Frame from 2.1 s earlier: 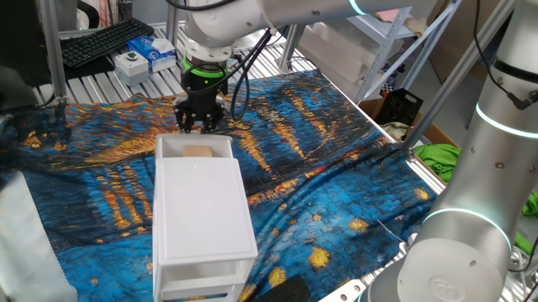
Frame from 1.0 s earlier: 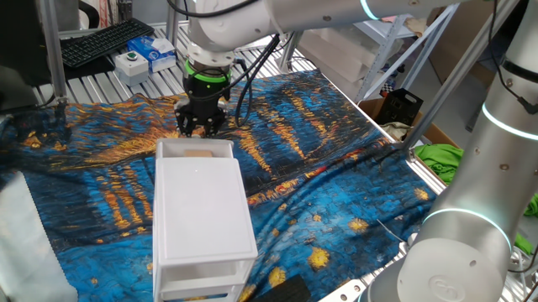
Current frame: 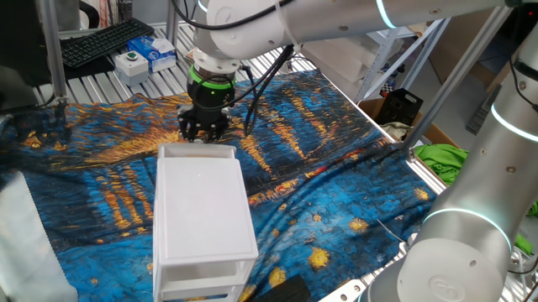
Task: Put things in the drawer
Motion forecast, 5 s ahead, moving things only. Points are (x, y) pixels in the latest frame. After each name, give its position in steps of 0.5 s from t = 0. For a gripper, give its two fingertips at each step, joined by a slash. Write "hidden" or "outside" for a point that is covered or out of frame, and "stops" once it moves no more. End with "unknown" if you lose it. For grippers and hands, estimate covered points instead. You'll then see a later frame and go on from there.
white plastic drawer: (203, 197) (203, 198) (204, 201) (204, 203) (205, 205) stops

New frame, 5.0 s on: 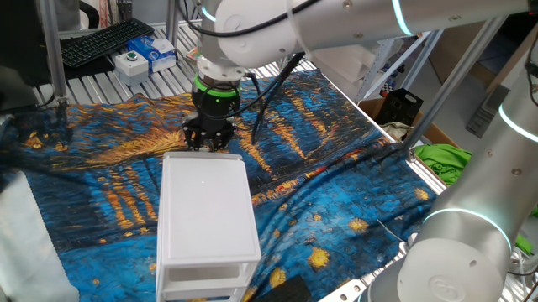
white plastic drawer: (208, 207) (208, 207) (209, 208) (209, 211) (209, 215) (213, 221) stops
white plastic drawer cabinet: (208, 234) (208, 234) (209, 235) (209, 235) (209, 236) (212, 240) stops
gripper: (198, 158)/(208, 158) (198, 158)/(208, 158) (198, 159)/(209, 158) (198, 161)/(209, 160) (199, 163)/(209, 163) (202, 168)/(213, 167) (205, 172)/(216, 172) (204, 172)/(215, 172) (201, 173)/(215, 173) (195, 167)/(221, 165) (193, 150)/(231, 144)

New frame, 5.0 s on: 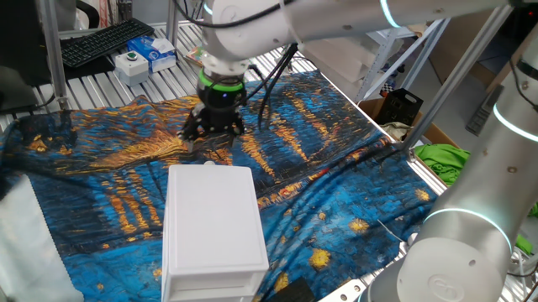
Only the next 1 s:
gripper: (193, 150)/(231, 144) (208, 143)/(235, 136) (219, 137)/(243, 129)

